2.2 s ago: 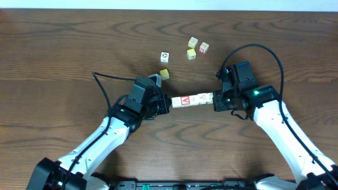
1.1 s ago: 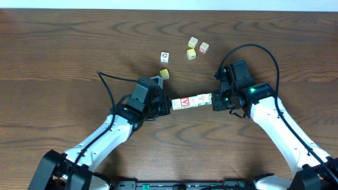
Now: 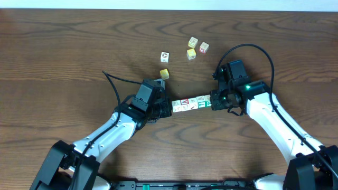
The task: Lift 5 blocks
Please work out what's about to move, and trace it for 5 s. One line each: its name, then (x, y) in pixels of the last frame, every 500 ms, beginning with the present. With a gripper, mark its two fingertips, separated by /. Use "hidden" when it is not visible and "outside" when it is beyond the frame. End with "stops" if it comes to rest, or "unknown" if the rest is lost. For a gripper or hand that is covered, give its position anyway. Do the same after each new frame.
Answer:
white block with grey drawing: (176, 106) (176, 106) (176, 107) (176, 107) (176, 108) (176, 109) (176, 110) (177, 113) (177, 114) stops
block with red letter A: (185, 105) (185, 105) (184, 106) (184, 106) (184, 107) (184, 108) (184, 109) (184, 112) (184, 113) stops
white block with faint red marking: (193, 103) (193, 104) (192, 104) (192, 104) (192, 105) (192, 107) (192, 108) (192, 111) (192, 113) stops
white block with green letter L: (201, 102) (201, 102) (200, 102) (200, 103) (200, 104) (200, 106) (199, 108) (200, 110) (199, 111) stops
white block with green side: (209, 101) (208, 101) (207, 101) (207, 102) (207, 103) (206, 105) (206, 107) (206, 109) (206, 110) (206, 112) (207, 113)
robot's left gripper: (173, 106)/(174, 106) (173, 107)/(174, 107) (173, 107)/(173, 107) (172, 107)/(173, 107) (172, 107)/(173, 107) (173, 110)/(173, 110) (172, 110)/(173, 110) (173, 115)/(174, 115) (173, 115)/(174, 115) (170, 117)/(172, 117) (171, 117)/(173, 117)
robot's right gripper: (214, 100)/(214, 100) (213, 100)/(213, 100) (213, 100)/(213, 100) (213, 100)/(213, 100) (213, 100)/(213, 100) (212, 103)/(212, 103) (212, 107)/(212, 107) (212, 108)/(212, 108) (212, 111)/(212, 111) (211, 115)/(211, 115) (213, 116)/(213, 116)

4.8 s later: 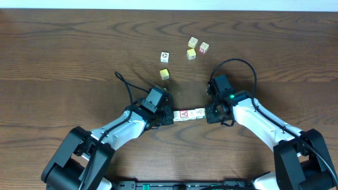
robot's left gripper: (170, 117)/(173, 117) (171, 118)/(174, 117) (171, 118)/(175, 118) (157, 109)/(158, 109) (122, 70)/(135, 70) (111, 71)/(131, 72) (109, 61)/(132, 70) (101, 89)/(126, 98) (99, 98)/(122, 104) (98, 103)/(119, 107) (97, 106)/(118, 108)
robot's right gripper: (213, 115)/(213, 115) (214, 116)/(214, 116) (220, 117)/(220, 117) (220, 97)/(221, 97) (218, 63)/(243, 62) (218, 68)/(244, 67) stops

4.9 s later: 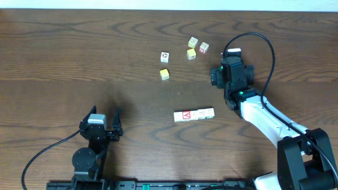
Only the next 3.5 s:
robot's right gripper: (218, 69)/(244, 67) (218, 70)/(244, 68) (238, 78)/(271, 76) (255, 100)/(288, 101) (245, 106)/(272, 108) stops

